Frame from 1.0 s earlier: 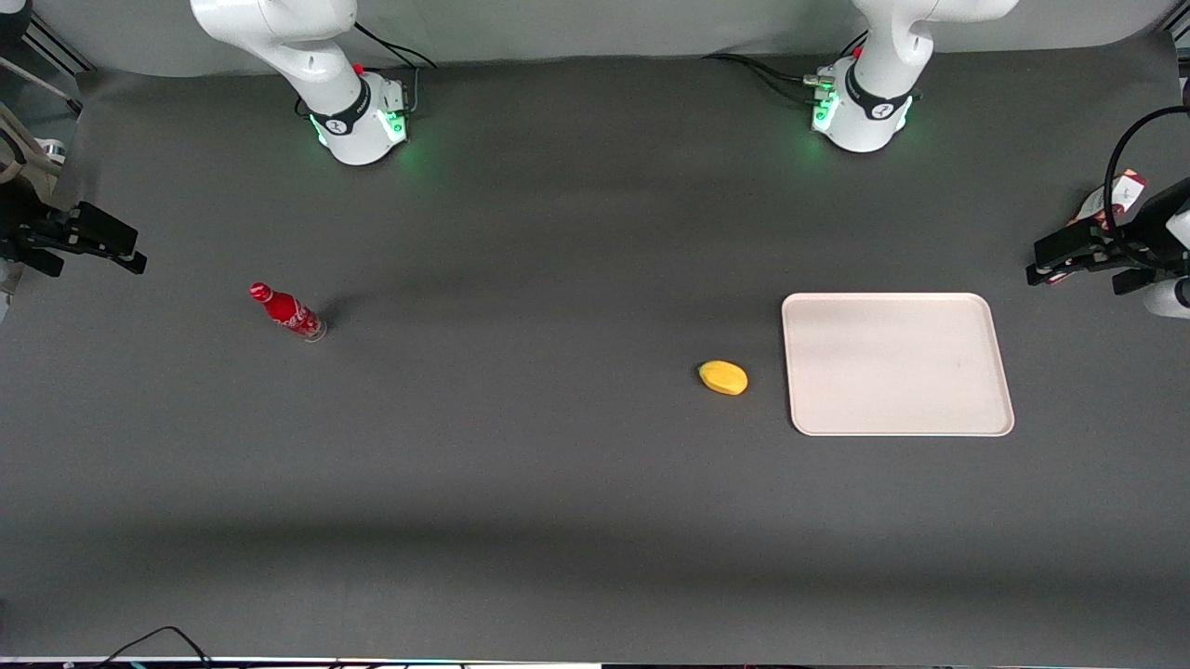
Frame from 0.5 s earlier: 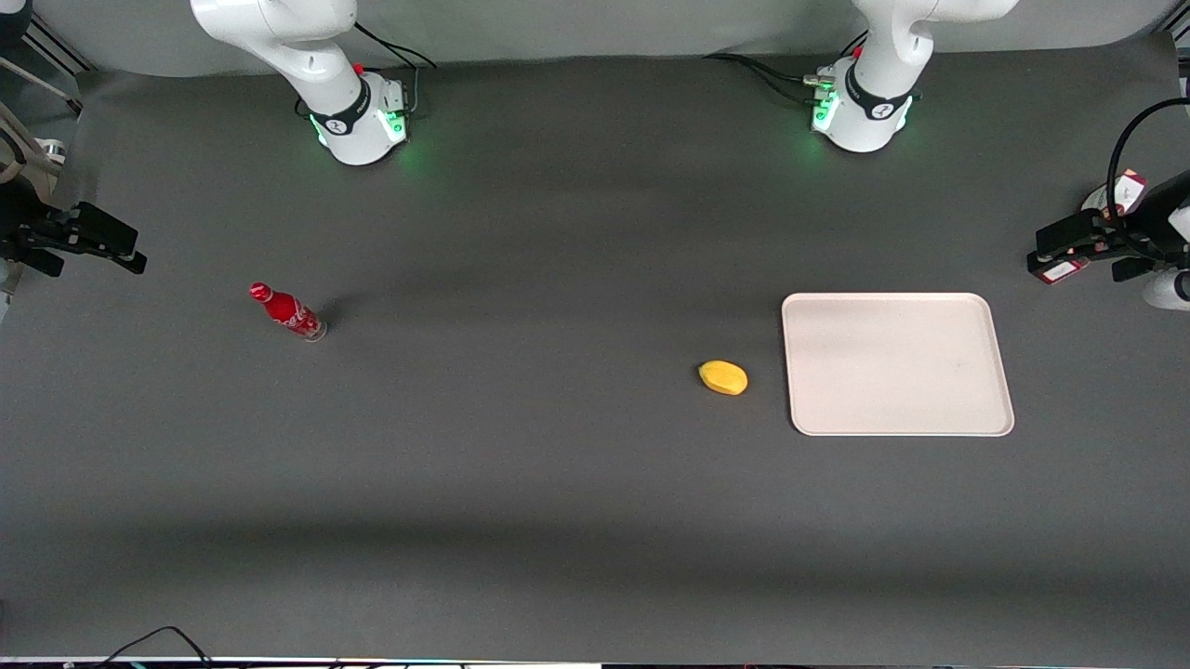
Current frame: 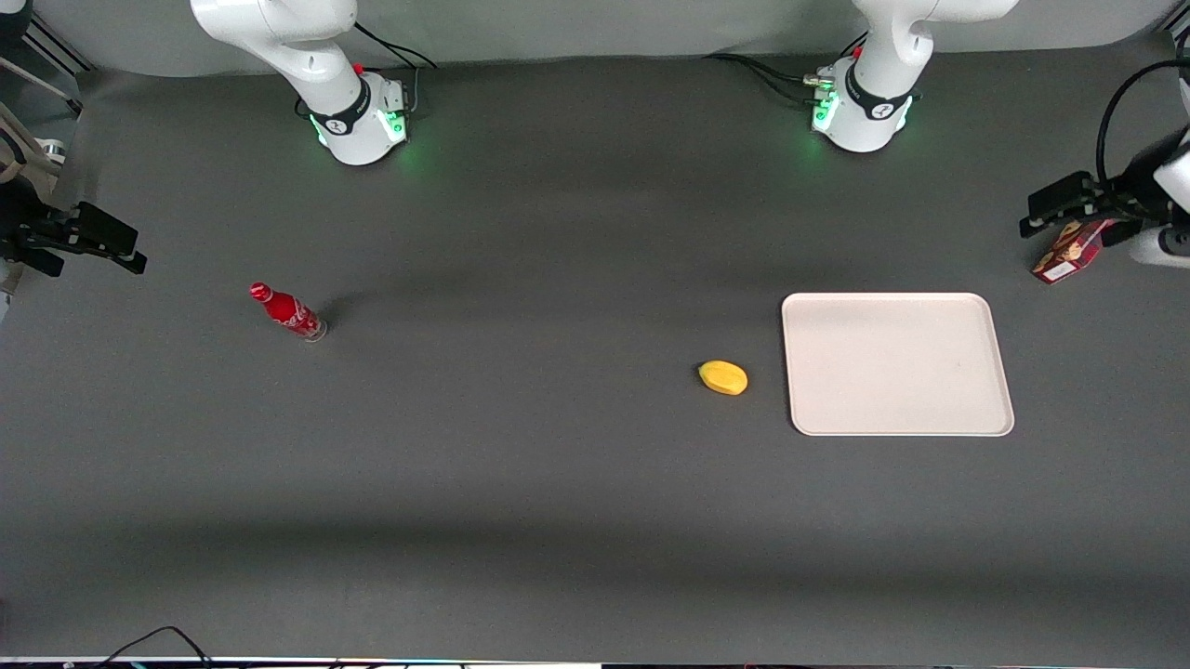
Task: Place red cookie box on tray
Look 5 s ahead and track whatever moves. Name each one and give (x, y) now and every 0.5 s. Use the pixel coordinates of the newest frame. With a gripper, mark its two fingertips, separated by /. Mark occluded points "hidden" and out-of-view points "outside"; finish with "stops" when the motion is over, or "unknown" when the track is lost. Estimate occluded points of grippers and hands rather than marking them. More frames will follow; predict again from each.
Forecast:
red cookie box: (1090, 227) (1090, 227) (1090, 227) (1090, 227) (1090, 227) (1099, 229) (1152, 244) (1116, 280) (1028, 345) (1008, 357) (1001, 359)
gripper: (1024, 232)/(1100, 240) (1103, 192)/(1185, 196) (1166, 178)/outside (1112, 201)/(1166, 224) (1075, 211)/(1118, 232) (1088, 220)/(1095, 222) (1152, 235)/(1157, 237) (1122, 266)/(1128, 267) (1013, 341)/(1018, 341) (989, 352)/(1000, 353) (1007, 342)/(1064, 346)

